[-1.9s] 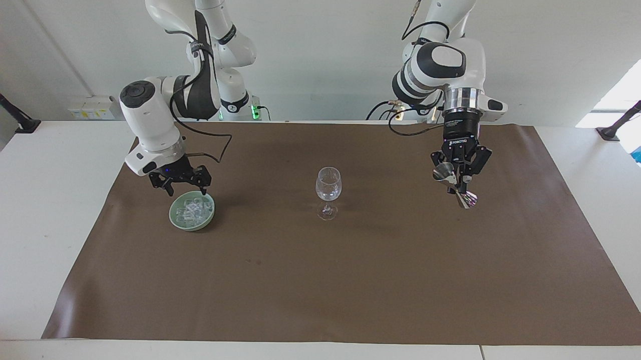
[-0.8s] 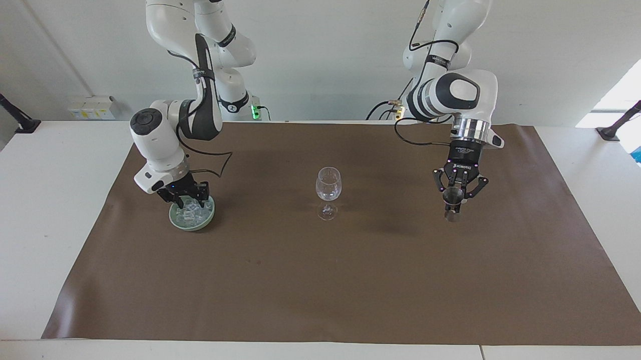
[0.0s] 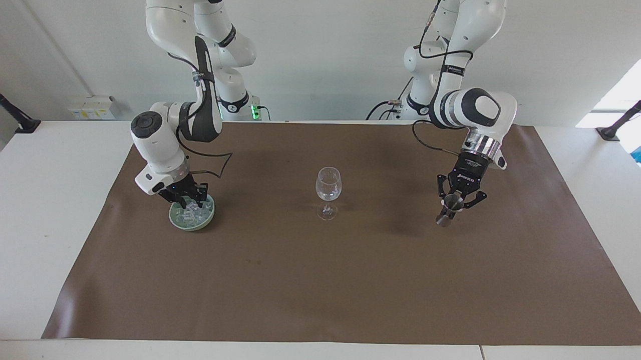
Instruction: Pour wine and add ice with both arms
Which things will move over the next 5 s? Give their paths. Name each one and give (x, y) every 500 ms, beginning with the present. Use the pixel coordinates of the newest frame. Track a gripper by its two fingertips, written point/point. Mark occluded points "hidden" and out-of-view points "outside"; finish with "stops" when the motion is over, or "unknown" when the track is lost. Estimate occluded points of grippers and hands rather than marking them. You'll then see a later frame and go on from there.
steel jigger: (450, 208) (453, 208) (458, 209) (463, 212) stops
clear ice cube: (193, 214) (193, 214) (193, 214) (193, 214) (193, 214) (193, 214) (193, 214) (193, 214) (193, 214) (193, 199) (219, 181)
robot's left gripper: (452, 219)/(444, 216) (454, 219)/(448, 214) (456, 220)/(451, 215) (461, 223)/(456, 218) (465, 224)/(461, 218) (465, 224)/(460, 218) (472, 229)/(456, 211) (484, 224)/(465, 201) (500, 209)/(480, 185) (531, 202)/(511, 178) (541, 203)/(527, 180)
robot's right gripper: (185, 207)/(200, 206) (189, 207)/(198, 207) (186, 205)/(196, 204) (175, 212)/(199, 209) (183, 217)/(202, 214) (186, 217)/(204, 214) (185, 217)/(204, 214) (190, 219)/(199, 217) (191, 218)/(198, 216) (190, 200)/(197, 199) (215, 179)/(223, 179)

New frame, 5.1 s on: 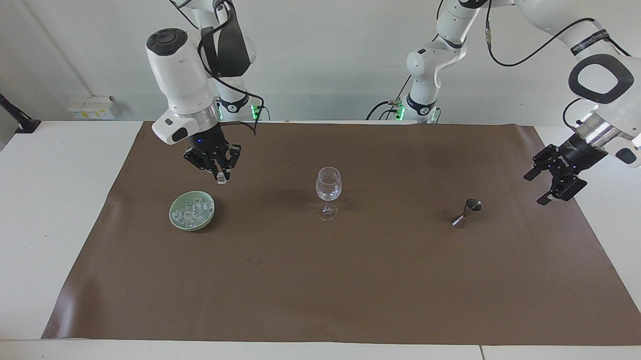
clear ice cube: (221, 179) (286, 166) (319, 169) (325, 172) (327, 171) (329, 175) (329, 189) stops
robot's left gripper: (542, 202)/(529, 180) (547, 190)/(549, 173) (546, 159)/(561, 149) (544, 145)/(572, 142) (536, 123)/(570, 124) (532, 110)/(569, 111) (533, 103)/(570, 106) (519, 107)/(556, 108) (510, 110)/(546, 110) stops
robot's right gripper: (221, 177)/(229, 177) (285, 165)/(293, 165) (317, 169)/(324, 169) (324, 173)/(331, 173) (324, 173)/(331, 173) (327, 172)/(335, 172) (320, 171)/(341, 170) (302, 170)/(333, 171) (245, 160)/(278, 162) (208, 134)/(242, 139) (171, 125)/(206, 130)

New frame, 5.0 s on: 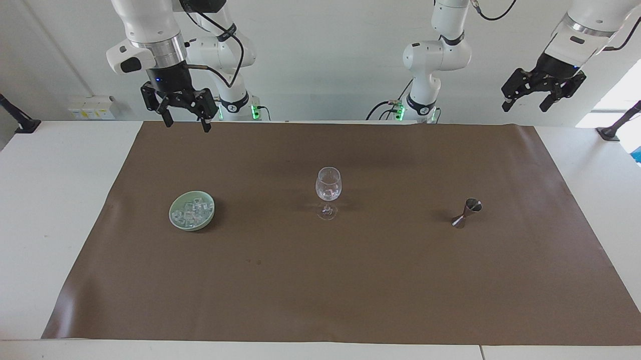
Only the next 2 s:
robot's right gripper: (172, 125)/(207, 130) (149, 121)/(184, 126) (150, 116)/(184, 121) stops

